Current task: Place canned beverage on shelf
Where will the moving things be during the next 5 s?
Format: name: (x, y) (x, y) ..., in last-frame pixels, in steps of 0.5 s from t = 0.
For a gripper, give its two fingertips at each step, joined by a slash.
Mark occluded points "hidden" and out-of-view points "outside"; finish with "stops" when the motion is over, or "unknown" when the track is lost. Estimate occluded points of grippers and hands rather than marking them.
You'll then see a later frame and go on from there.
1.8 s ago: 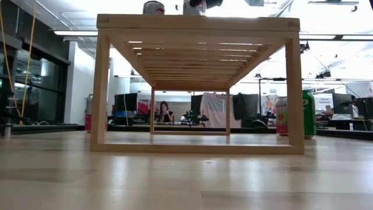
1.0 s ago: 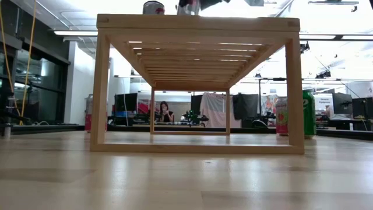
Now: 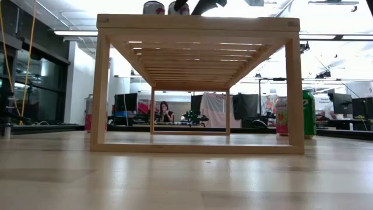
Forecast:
robot's left gripper: outside outside outside outside (126, 1)/outside (111, 4)/outside (111, 13)/outside (111, 16)/(103, 0) (106, 0)/outside (41, 39)/outside outside
robot's right gripper: (178, 8)/(191, 18) (176, 6)/(189, 16) outside/(199, 8) (227, 15)/(235, 19) (269, 33)/(276, 34) (266, 38)/(275, 47) (255, 44)/(266, 53) (256, 44)/(267, 53) (256, 44)/(267, 54) (255, 44)/(266, 54) (253, 50)/(264, 59)

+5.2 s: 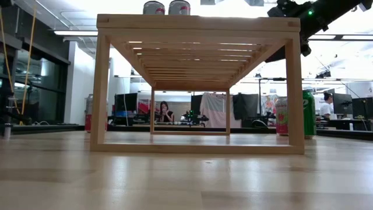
green Sprite can: hidden hidden hidden hidden hidden hidden hidden hidden (132, 4) (137, 7) (144, 11)
robot's left gripper: outside outside outside outside outside outside outside outside outside (143, 9)/(139, 1) (150, 14)/(147, 8)

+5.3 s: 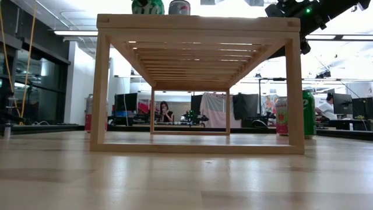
green Sprite can: (148, 13) (148, 13) (148, 13) (148, 13) (148, 13) (148, 13) (148, 14) (149, 14) (154, 19) stops
robot's left gripper: (150, 15)/(146, 8) (151, 14)/(147, 6) (155, 1)/outside outside outside outside (141, 1)/(141, 1) (147, 12)/(147, 12) (152, 13)/(152, 13) (152, 11)/(152, 11) outside

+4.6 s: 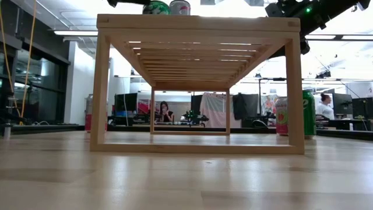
robot's left gripper: (151, 5)/(151, 5) outside (131, 25)/(131, 25) (139, 27)/(139, 27) (143, 25)/(143, 25) (147, 34)/(147, 34) (135, 17)/(135, 17) (124, 34)/(124, 34) (121, 31)/(121, 31) (121, 34)/(121, 34) (120, 35)/(120, 35)
robot's right gripper: (250, 48)/(262, 57) (250, 48)/(262, 57) (250, 48)/(262, 57) (250, 48)/(262, 57) (250, 48)/(262, 57) (250, 48)/(262, 57) (251, 49)/(263, 58) (252, 50)/(263, 58) (250, 48)/(262, 57) outside outside

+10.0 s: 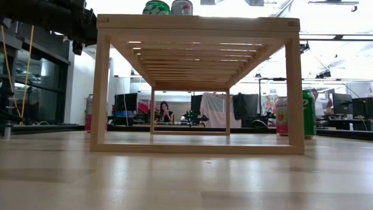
robot's left gripper: (119, 38)/(120, 37) (119, 38)/(120, 37) (119, 38)/(120, 37) (120, 38)/(120, 37) (120, 38)/(120, 37) (120, 38)/(120, 37) (120, 39)/(120, 38) outside outside outside (191, 1)/(191, 1)

